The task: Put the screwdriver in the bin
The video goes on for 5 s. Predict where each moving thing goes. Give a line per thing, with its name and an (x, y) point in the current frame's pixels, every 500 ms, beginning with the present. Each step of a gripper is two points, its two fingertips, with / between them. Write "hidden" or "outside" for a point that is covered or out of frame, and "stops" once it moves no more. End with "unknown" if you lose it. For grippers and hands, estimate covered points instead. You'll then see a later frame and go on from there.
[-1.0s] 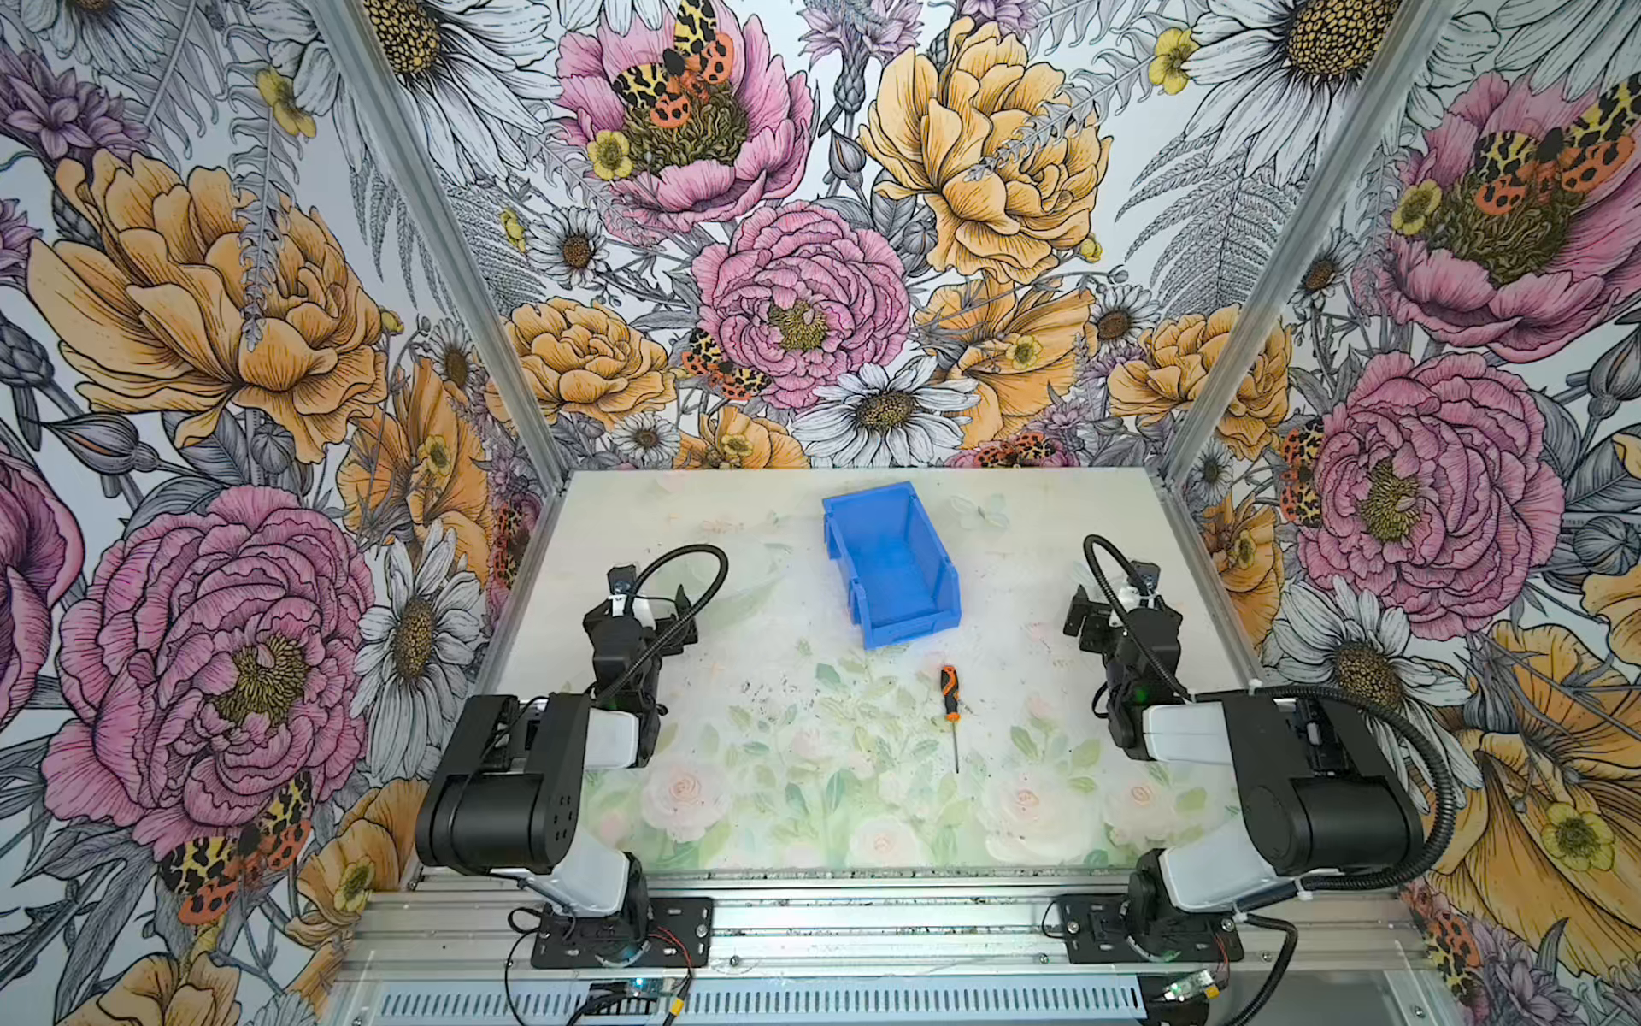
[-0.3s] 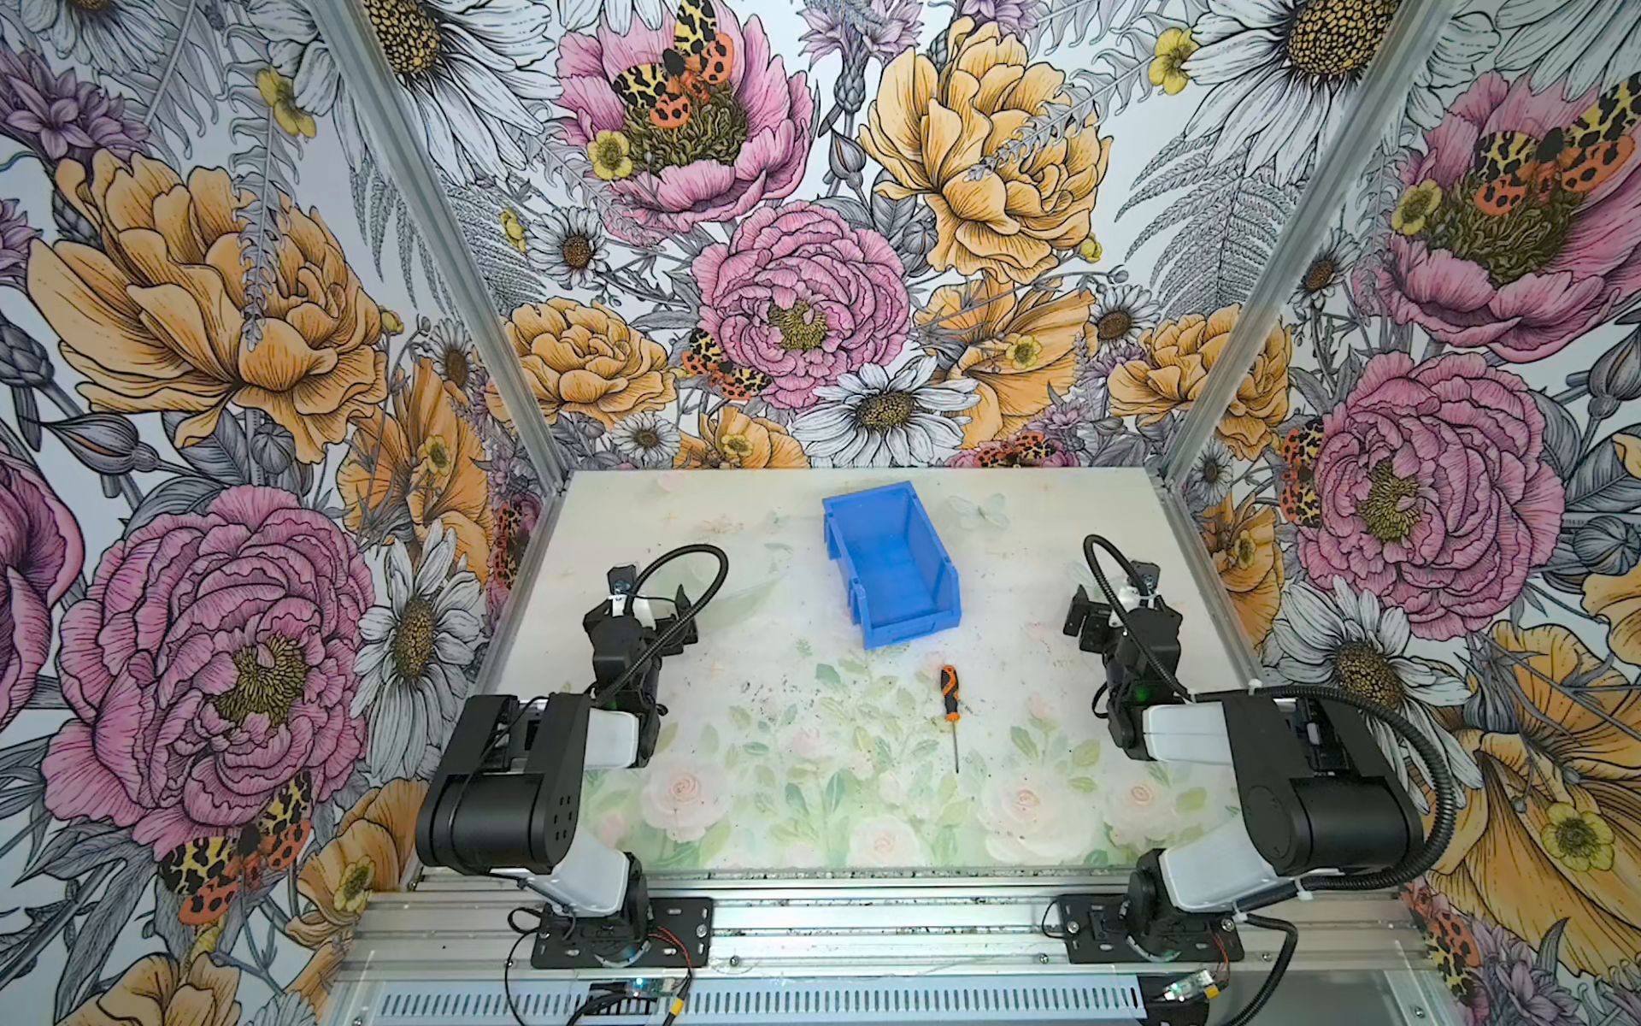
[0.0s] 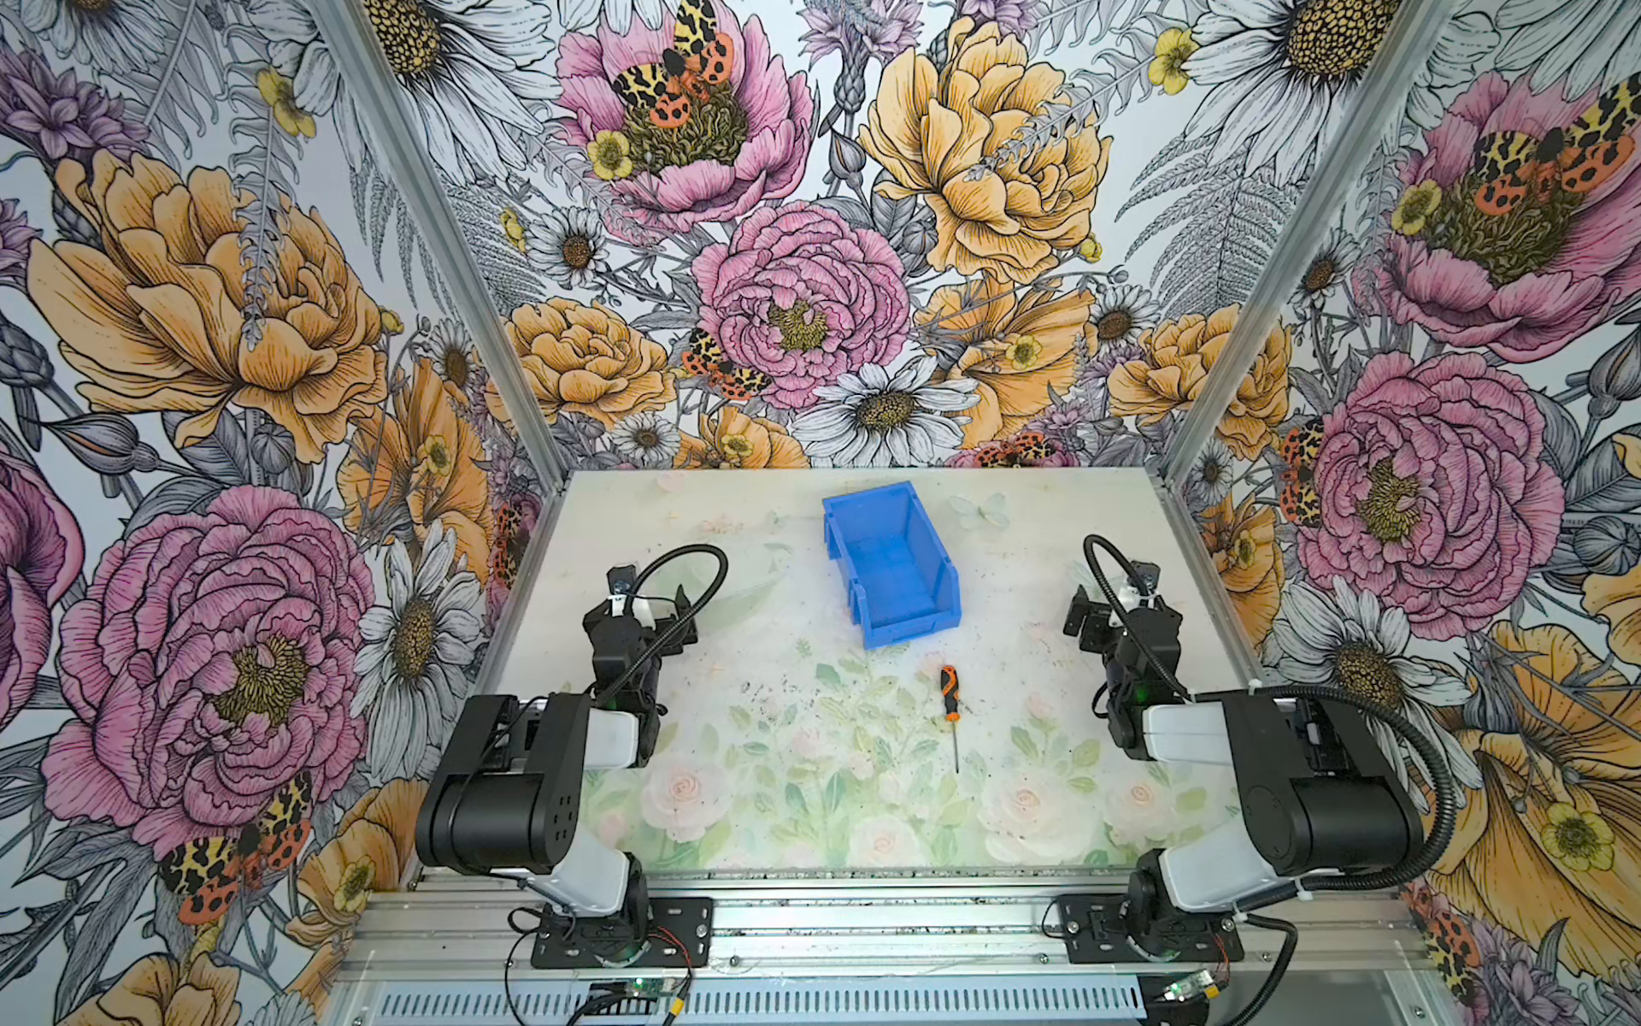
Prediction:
orange and black screwdriver: (951, 708) (951, 708) (951, 708) (951, 708) (951, 708) (951, 708) (953, 708) (957, 710) (961, 707) (965, 700) (949, 656)
left gripper: (651, 623)/(692, 628) (646, 613)/(687, 618) (639, 587)/(677, 600) (675, 583)/(703, 611) (698, 586)/(716, 619) (704, 593)/(717, 627) (711, 593)/(719, 629) (731, 594)/(730, 630) (765, 605)/(755, 640) (819, 632)/(805, 661) (830, 633)/(815, 662)
right gripper: (1069, 628)/(1105, 636) (1072, 628)/(1108, 636) (1092, 608)/(1123, 626) (1054, 623)/(1080, 639) (1001, 659)/(1027, 666) (957, 684)/(984, 687) (940, 691)/(967, 691) (944, 694)/(967, 694) (948, 693)/(969, 693) (953, 687)/(973, 687) (938, 644)/(958, 644)

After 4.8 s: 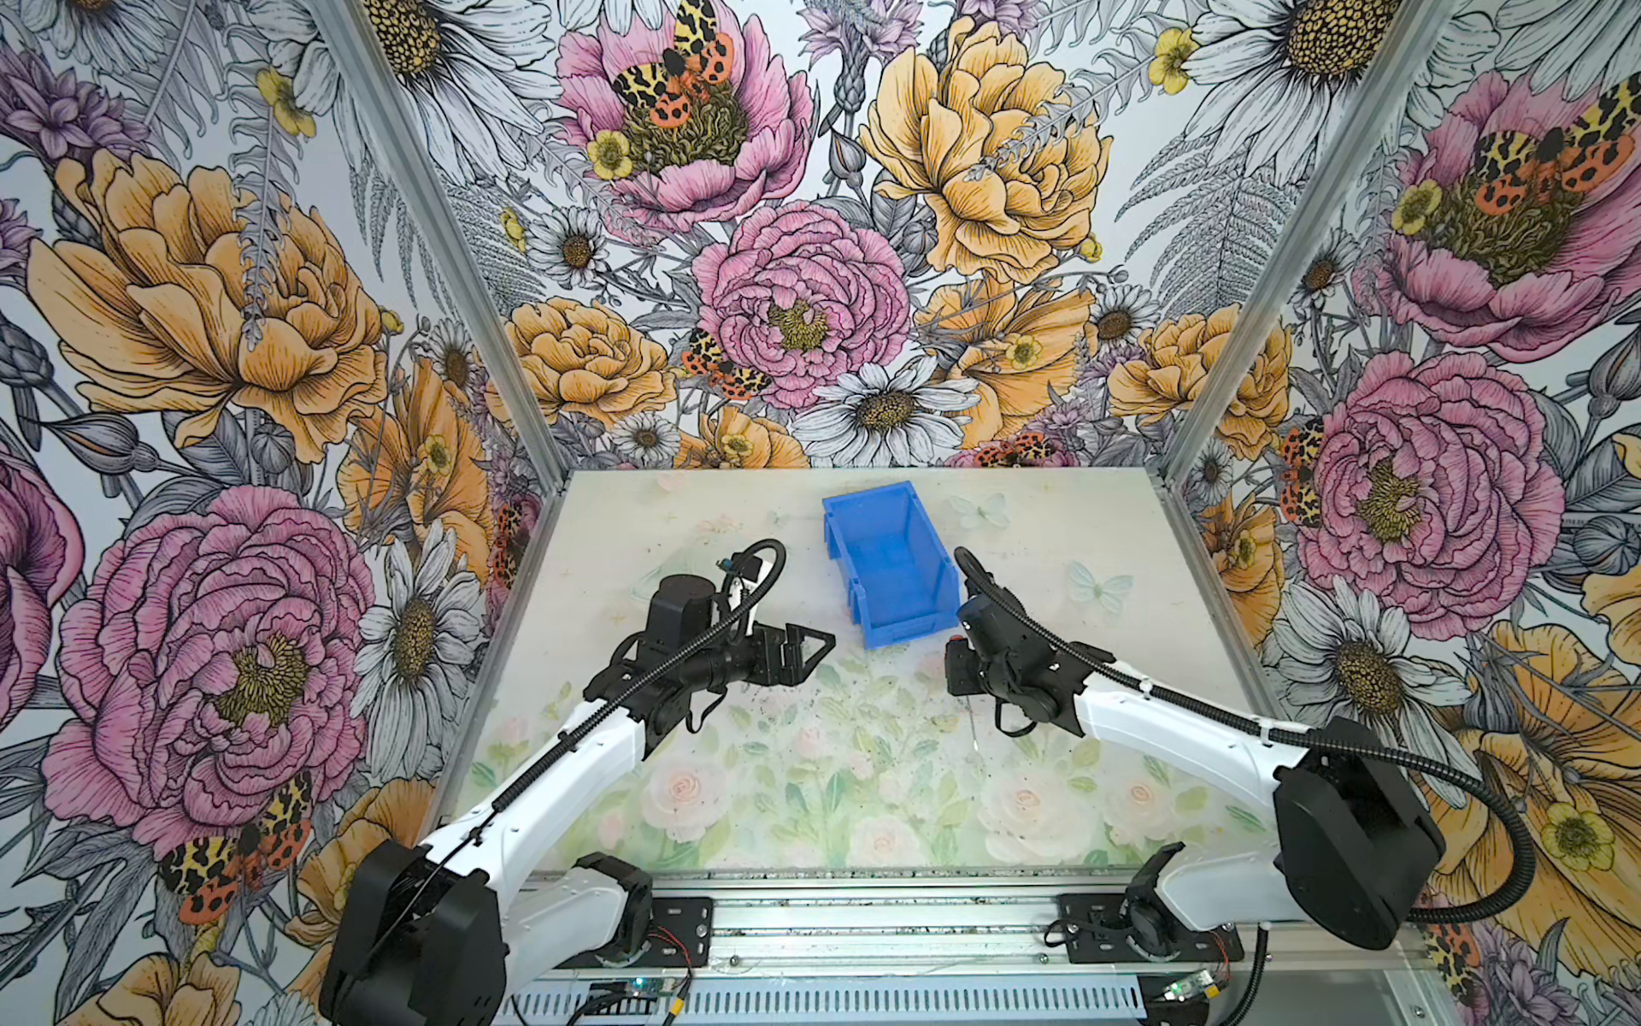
orange and black screwdriver: (967, 690) (923, 605) (910, 562) (897, 554) (889, 556) (887, 559) (883, 573) stops
left gripper: (833, 636)/(818, 664) (826, 628)/(810, 659) (831, 616)/(813, 649) (831, 617)/(813, 649) (828, 614)/(810, 646) (812, 606)/(795, 641) (803, 603)/(787, 639) (786, 597)/(773, 637) (719, 611)/(734, 646) (673, 623)/(705, 642) (650, 626)/(689, 633)
right gripper: (954, 677)/(974, 677) (913, 595)/(933, 595) (900, 551)/(918, 551) (885, 542)/(905, 542) (876, 543)/(897, 543) (874, 546)/(895, 546) (871, 546)/(899, 546) (890, 528)/(920, 528) (969, 570)/(997, 574) (1029, 609)/(1060, 617) (1066, 631)/(1100, 640)

